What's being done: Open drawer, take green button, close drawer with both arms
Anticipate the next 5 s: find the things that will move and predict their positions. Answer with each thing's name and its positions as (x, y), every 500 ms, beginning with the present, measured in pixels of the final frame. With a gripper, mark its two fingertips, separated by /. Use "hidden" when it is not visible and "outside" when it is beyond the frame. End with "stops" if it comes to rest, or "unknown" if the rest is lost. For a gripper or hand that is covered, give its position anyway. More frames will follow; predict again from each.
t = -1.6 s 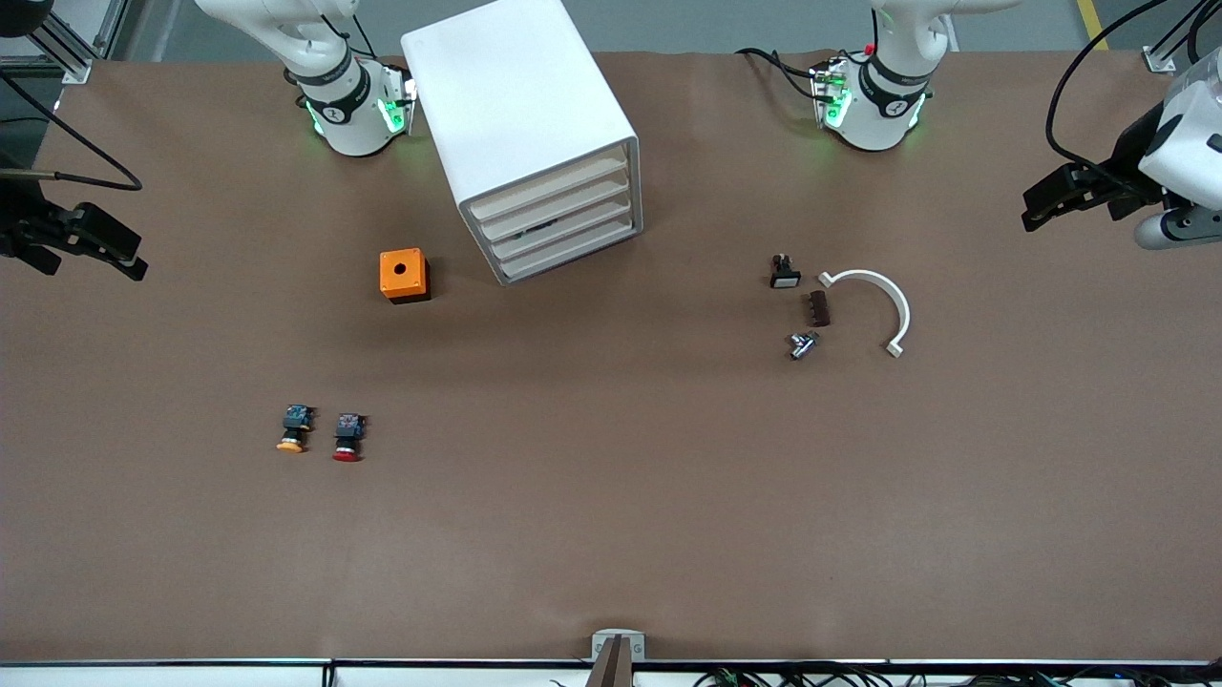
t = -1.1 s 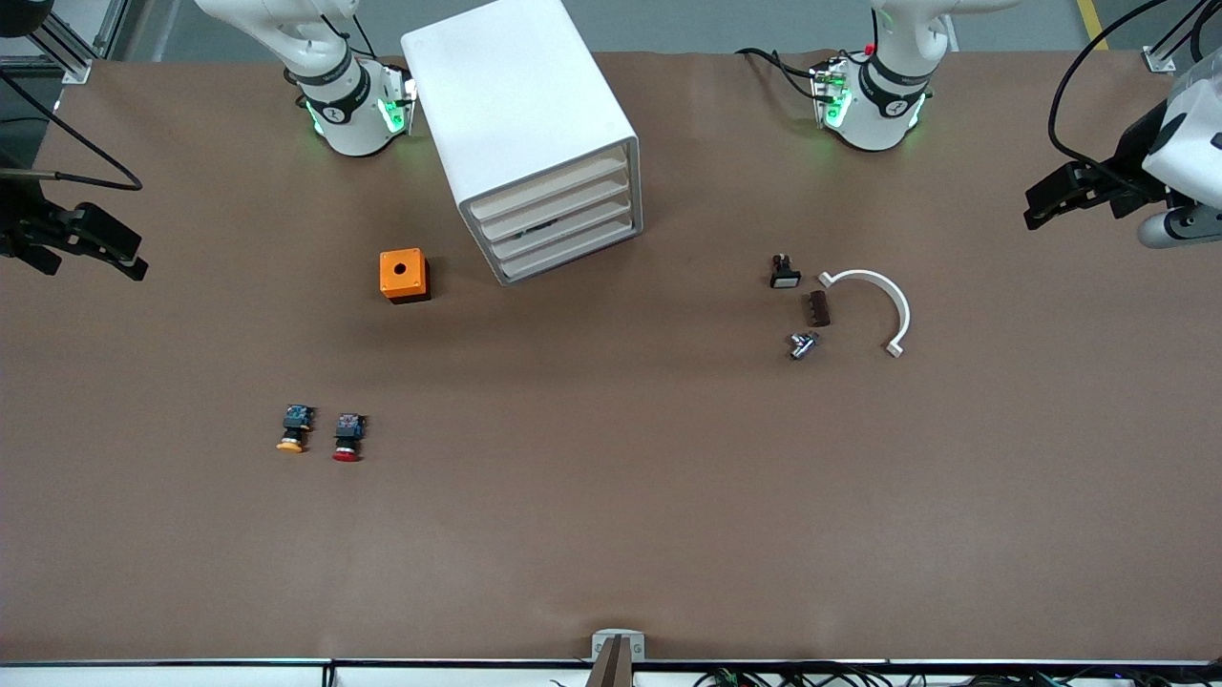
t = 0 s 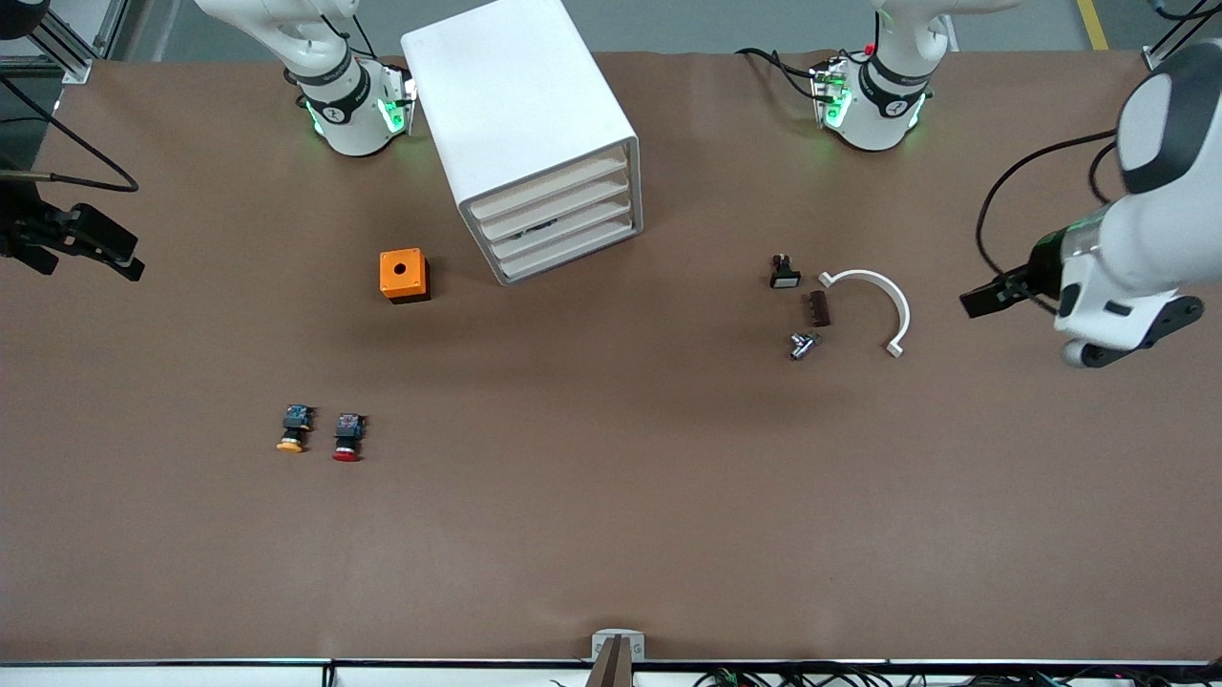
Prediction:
white drawer: (538, 183) (538, 183) (538, 183) (538, 183) (538, 183) (538, 183) (538, 183) (538, 183) (540, 186) (557, 221) (574, 255)
robot's left gripper: (964, 303)/(1025, 271) (852, 329)/(890, 277) (779, 324)/(798, 268) (697, 318)/(699, 265) (640, 284)/(630, 239) (618, 269)/(604, 233) (596, 245)/(583, 216) (581, 227)/(574, 211) (578, 222)/(576, 217) (598, 271)/(596, 266) (628, 316)/(626, 310)
robot's right gripper: (57, 268)/(137, 273) (58, 268)/(137, 273) (59, 268)/(139, 273) (60, 267)/(140, 273) (62, 268)/(142, 273) (65, 268)/(144, 273) (65, 268)/(144, 273) (64, 268)/(143, 273) (69, 270)/(148, 275) (160, 279)/(230, 294) (300, 265)/(357, 297)

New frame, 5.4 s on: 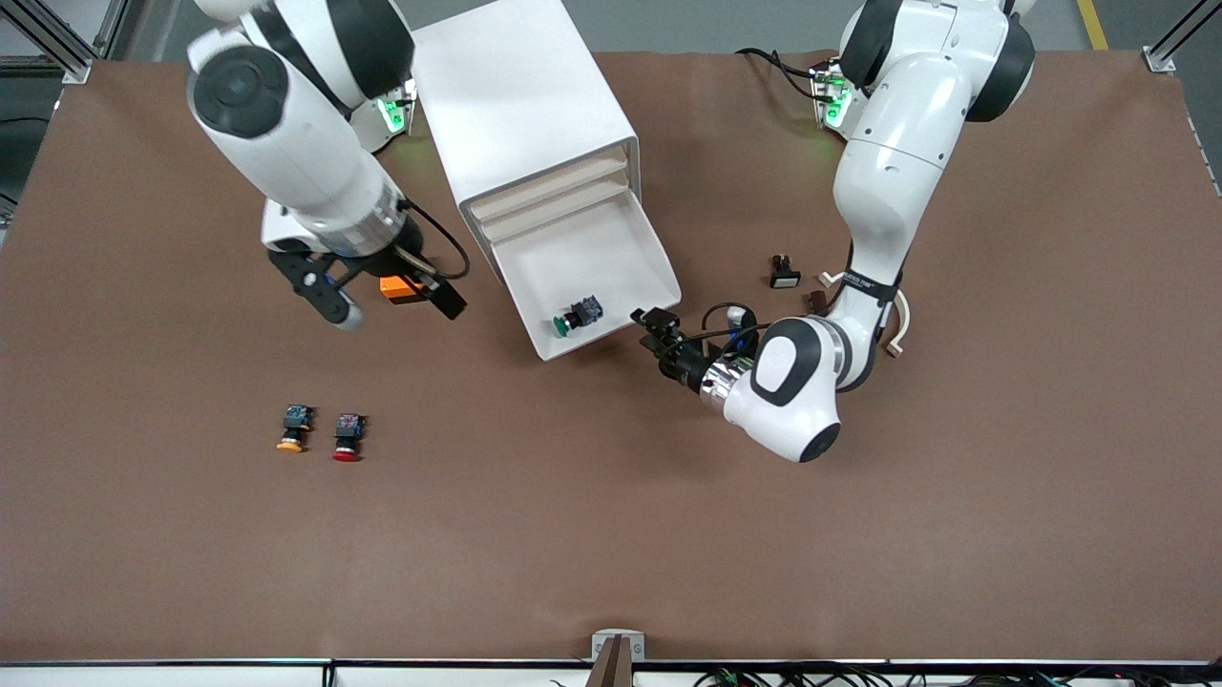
green push button: (577, 315) (577, 315) (577, 315) (577, 316) (568, 328) (525, 366) (418, 436) (397, 450) stops
robot's left gripper: (641, 336)/(633, 314) (722, 374)/(706, 336) (837, 392)/(816, 341) (886, 391)/(872, 327) (913, 388)/(917, 320) (920, 370)/(946, 307) (918, 365)/(956, 309) (911, 356)/(969, 322) (876, 357)/(938, 331) (771, 385)/(830, 371) (662, 402)/(713, 389)
robot's right gripper: (408, 270)/(453, 311) (507, 291)/(541, 336) (556, 289)/(585, 331) (569, 297)/(587, 323) (577, 307)/(589, 322) (522, 348)/(540, 361) (411, 414)/(433, 420) (380, 440)/(402, 443) (382, 440)/(403, 442) (371, 445)/(407, 452) (287, 451)/(344, 465)

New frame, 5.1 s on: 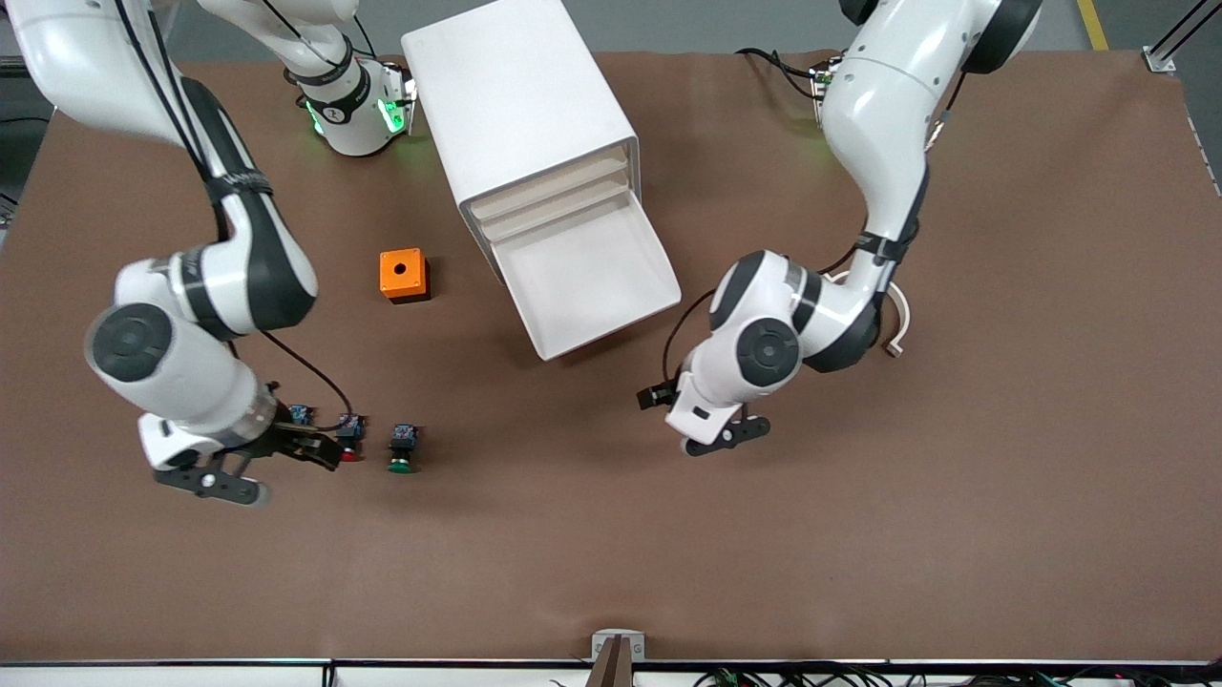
white drawer: (582, 271) (581, 269) (571, 249) (551, 208) (540, 186) stops
robot's left gripper: (651, 400)/(700, 385) (613, 371)/(658, 351) (583, 327)/(628, 308) (551, 281)/(596, 263) (538, 257)/(582, 238) (541, 261)/(584, 238) (680, 342)/(723, 302) (878, 349)/(929, 306) (1004, 340)/(1062, 304) (1057, 286)/(1127, 261) (1055, 244)/(1128, 228)
robot's right gripper: (272, 450)/(330, 464) (158, 389)/(226, 399) (84, 286)/(162, 298) (82, 283)/(159, 295) (76, 273)/(153, 287) (76, 269)/(154, 282) (80, 268)/(158, 280) (78, 263)/(158, 273) (70, 248)/(152, 256) stops

